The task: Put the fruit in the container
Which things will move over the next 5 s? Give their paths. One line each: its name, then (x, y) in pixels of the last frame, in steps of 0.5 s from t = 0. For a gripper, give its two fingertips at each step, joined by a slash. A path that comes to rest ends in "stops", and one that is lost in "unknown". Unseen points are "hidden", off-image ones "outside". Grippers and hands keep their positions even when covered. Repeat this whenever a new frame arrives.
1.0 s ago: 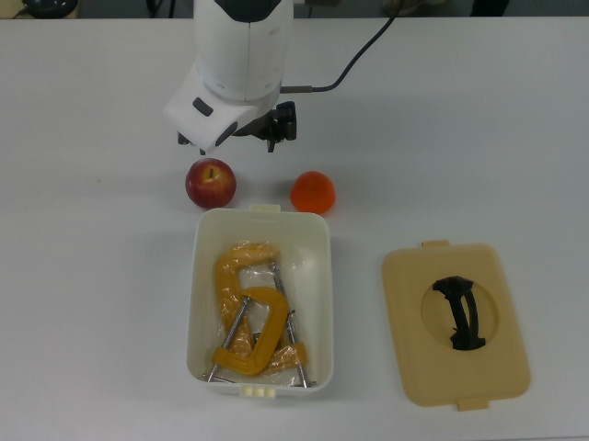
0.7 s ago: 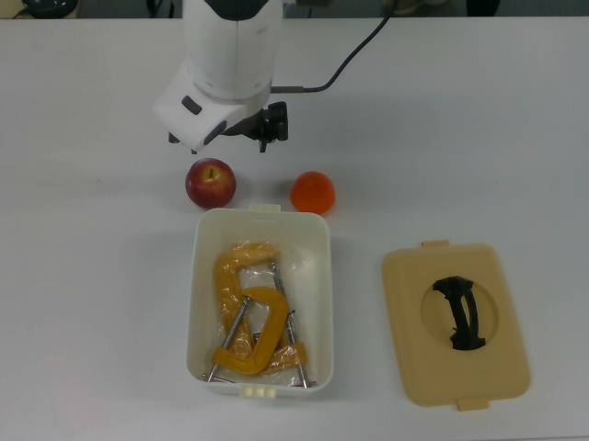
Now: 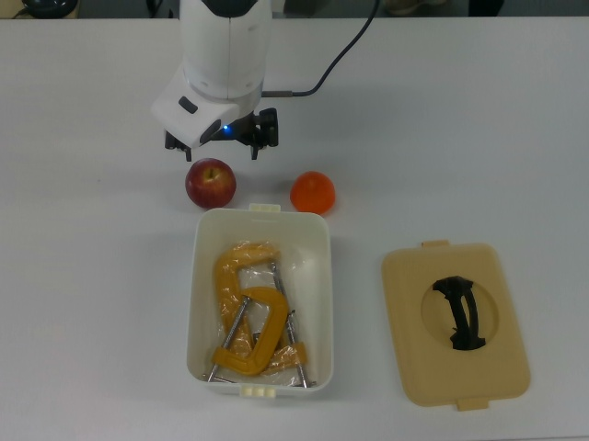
red apple: (211, 183) (211, 183) (205, 185) (204, 186) (207, 186) (238, 233) (242, 260) (234, 266) stops
gripper: (191, 157)/(251, 155) (176, 166)/(231, 164) (179, 180)/(231, 176) (178, 187)/(226, 183) (178, 172)/(238, 173) (206, 231)/(265, 232) (215, 231)/(279, 232) (239, 145)/(297, 137) (278, 157)/(327, 144) (273, 187)/(320, 174) (288, 197)/(334, 184)

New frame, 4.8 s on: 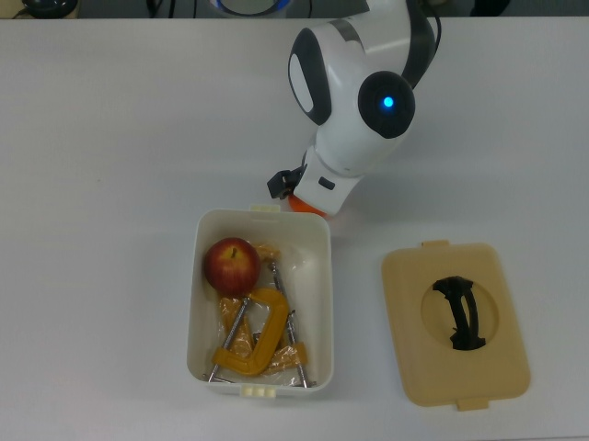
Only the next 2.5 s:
orange: (310, 197) (315, 198) (299, 201) (279, 217) (290, 257) (303, 271)
gripper: (284, 195)/(331, 182) (292, 201)/(332, 190) (292, 176)/(338, 167) (249, 214)/(305, 216) (231, 247)/(294, 250) (216, 167)/(279, 167)

